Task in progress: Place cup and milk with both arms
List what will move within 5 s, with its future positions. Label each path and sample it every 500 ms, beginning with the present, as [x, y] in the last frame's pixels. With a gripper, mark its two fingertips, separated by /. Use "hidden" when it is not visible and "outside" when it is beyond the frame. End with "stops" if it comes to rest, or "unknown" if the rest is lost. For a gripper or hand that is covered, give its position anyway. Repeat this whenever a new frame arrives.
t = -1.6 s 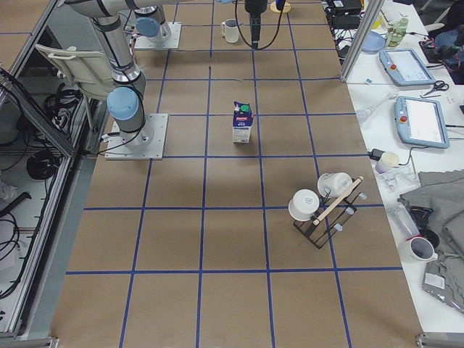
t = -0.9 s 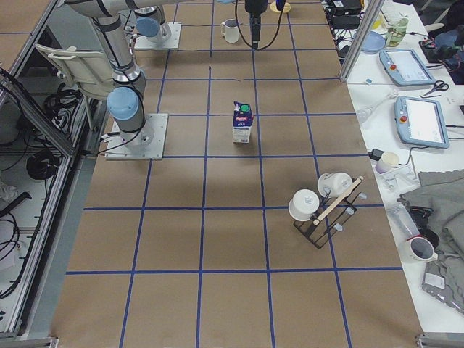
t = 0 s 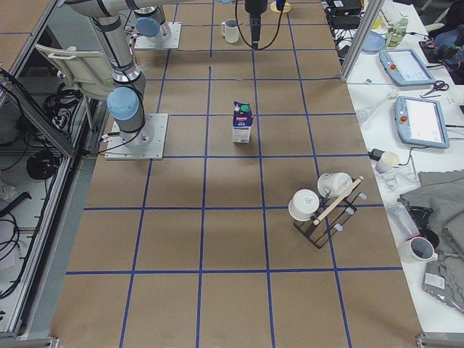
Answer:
white mug: [231, 31] [231, 31] [231, 31] [231, 31] [231, 31] [231, 31] [231, 31] [231, 31] [238, 32] [240, 44] [234, 58]
robot's left gripper: outside outside outside outside outside [242, 5]/[241, 14] [235, 13]/[234, 21] [232, 20]/[232, 24] [234, 23]/[234, 23] [241, 34]/[241, 34] [229, 54]/[229, 54]

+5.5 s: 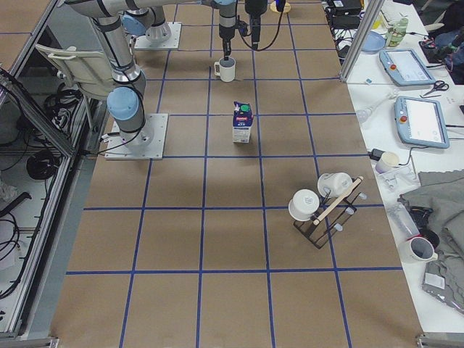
blue and white milk carton: [242, 123] [242, 123] [242, 123] [242, 122] [242, 122] [243, 122] [241, 114] [238, 96] [234, 78] [232, 75] [230, 76]
robot's left gripper: [225, 58]/[225, 60] [236, 30]/[239, 38] outside outside outside outside stops
robot's right gripper: [255, 35]/[255, 49] [257, 38]/[257, 52] [261, 55]/[261, 69] [251, 85]/[252, 102] [242, 100]/[242, 116] [241, 106]/[241, 114] [243, 99]/[243, 106] [241, 74]/[241, 80] [233, 58]/[233, 64] [230, 59]/[230, 65] [228, 60]/[228, 66]

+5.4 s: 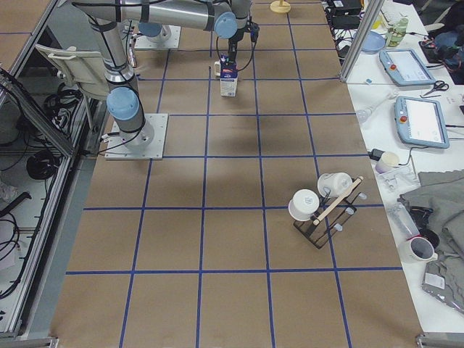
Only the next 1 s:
robot's right gripper: [231, 55]/[231, 65] [245, 37]/[244, 50] [255, 35]/[252, 48]

